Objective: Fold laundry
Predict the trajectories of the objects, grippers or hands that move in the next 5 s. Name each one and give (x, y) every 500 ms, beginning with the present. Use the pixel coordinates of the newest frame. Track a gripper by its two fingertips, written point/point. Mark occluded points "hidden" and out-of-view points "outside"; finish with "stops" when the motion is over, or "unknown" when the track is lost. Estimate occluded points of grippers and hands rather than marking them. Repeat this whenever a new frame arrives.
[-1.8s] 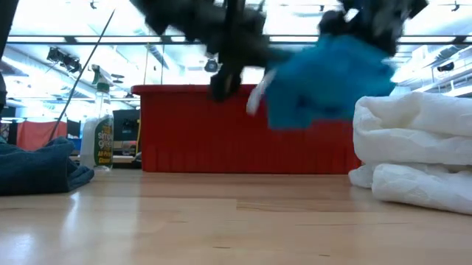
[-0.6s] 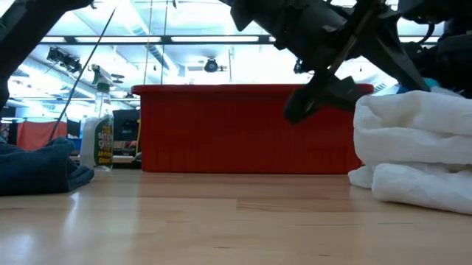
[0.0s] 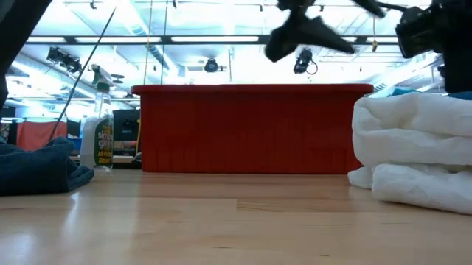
teal folded garment: (434, 105) (434, 105) (376, 116) (299, 120) (301, 121) (302, 121) (302, 121) (302, 121) (294, 121) (282, 114) (279, 107)
white folded cloth: (431, 152) (431, 152) (338, 162) (260, 158) (260, 158) (260, 158) (260, 158) (260, 157) (261, 159) (264, 163) (268, 162)
robot's left gripper: (358, 48)/(385, 13) (313, 107)/(344, 77) (255, 109)/(274, 89) (207, 62)/(217, 46) (107, 81)/(125, 56) (60, 122)/(113, 49) (70, 168)/(144, 83) (128, 193)/(203, 111) (181, 192)/(235, 136) (204, 202)/(233, 173) (219, 190)/(232, 178)
robot's right gripper: (448, 90)/(453, 105) (454, 121)/(457, 130) (380, 165)/(394, 179) (298, 106)/(309, 128) (293, 85)/(298, 111) (320, 81)/(324, 118) (343, 62)/(347, 95) (349, 97)/(352, 120) (322, 156)/(332, 170) (309, 163)/(324, 185) (314, 167)/(324, 182)

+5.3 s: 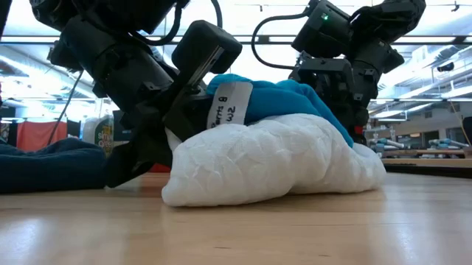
teal folded garment: (279, 105) (273, 37) hidden hidden hidden hidden hidden hidden hidden hidden hidden
white folded cloth: (271, 160) (277, 99) hidden hidden hidden hidden hidden hidden hidden hidden hidden
dark blue folded garment: (38, 166) (38, 166) (38, 166) (38, 166) (38, 166) (38, 166) (38, 166) (38, 166) (35, 166) (28, 166) (68, 167)
robot's left gripper: (225, 185)/(231, 180) (238, 106)/(243, 98) (225, 36)/(228, 30) (204, 64)/(206, 61) (206, 138)/(211, 134) (205, 108)/(211, 101) (190, 77)/(197, 70) (151, 62)/(164, 53) (1, 99)/(15, 91) outside outside
robot's right gripper: (314, 168)/(321, 179) (313, 107)/(316, 115) (261, 29)/(263, 36) (243, 58)/(246, 62) (258, 130)/(266, 133) (258, 104)/(275, 113) (273, 70)/(289, 80) (279, 49)/(291, 64) (284, 33)/(296, 53) (272, 16)/(289, 41) (279, 0)/(297, 28)

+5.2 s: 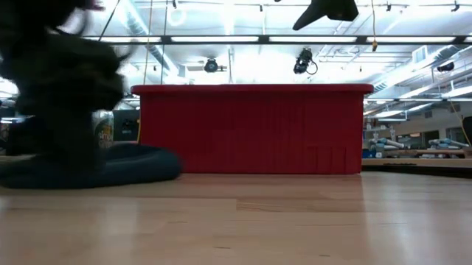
dark blue folded garment: (87, 167) (96, 166) (96, 166) (98, 166) (127, 167) (164, 168) (206, 150) (224, 86) hidden hidden hidden
robot's left gripper: (77, 182)/(88, 170) (120, 97)/(129, 81) (51, 158)/(60, 160) (65, 147)/(81, 146) (76, 186)/(99, 183) (143, 200)/(150, 195) (219, 106)/(221, 104) (241, 29)/(242, 27) (230, 101)/(231, 99) (216, 145)/(225, 138) (211, 109)/(222, 94)
robot's right gripper: (280, 1)/(298, 28) (270, 22)/(290, 47) (245, 23)/(267, 59) (262, 17)/(282, 55) (273, 19)/(291, 57) (279, 35)/(297, 66) (278, 24)/(290, 55) (278, 5)/(289, 28) (284, 38)/(298, 53) (301, 55)/(317, 66) (301, 55)/(318, 67)

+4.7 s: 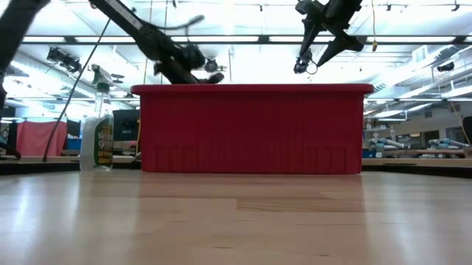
grey folded garment: hidden hidden hidden hidden hidden hidden hidden (382, 165) (381, 164) (379, 163) (314, 85)
robot's left gripper: (213, 126)/(224, 117) (224, 103)/(232, 86) (216, 118)/(229, 110) (244, 61)/(256, 45) (267, 36)/(286, 12) (281, 37)/(303, 6) (281, 32)/outside (271, 70)/(297, 39) (298, 160)/(330, 130) (335, 184)/(348, 167) (312, 80)/(314, 76)
robot's right gripper: (301, 55)/(317, 66) (305, 56)/(322, 68) (317, 46)/(331, 57) (363, 36)/(368, 43) (452, 54)/(448, 63) outside outside (389, 108)/(403, 131) (431, 137)/(450, 159) (383, 165)/(398, 190) (328, 96)/(330, 108)

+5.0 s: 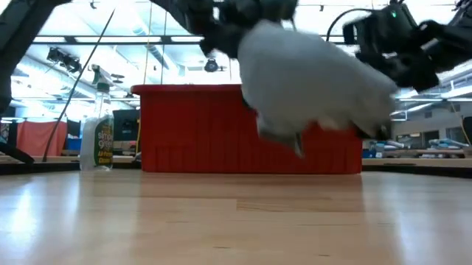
grey folded garment: (314, 85) (243, 46) hidden hidden hidden hidden hidden hidden hidden hidden hidden
robot's left gripper: (312, 80)/(314, 76) (255, 39)/(256, 36) (228, 119)/(229, 117) (218, 118)/(224, 112) (201, 59)/(207, 53) (233, 22)/(237, 12) (198, 15)/(199, 5) (144, 37)/(142, 28) (138, 64)/(137, 56) (123, 56)/(120, 46) (128, 62)/(123, 51)
robot's right gripper: (328, 96)/(330, 108) (259, 44)/(260, 51) (248, 121)/(253, 126) (250, 108)/(263, 120) (272, 39)/(280, 54) outside outside (357, 7)/(357, 8) (368, 30)/(368, 31) (371, 49)/(371, 50) (371, 49)/(371, 50)

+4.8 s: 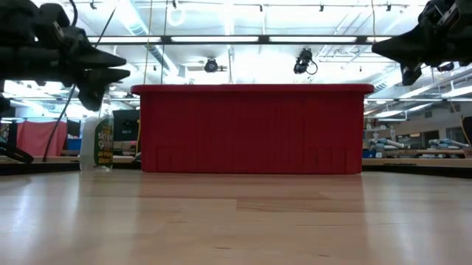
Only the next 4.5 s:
robot's left gripper: (129, 71)/(125, 61) (125, 61)/(120, 50) stops
robot's right gripper: (371, 50)/(371, 51) (373, 60)/(373, 61) (377, 71)/(377, 73) stops

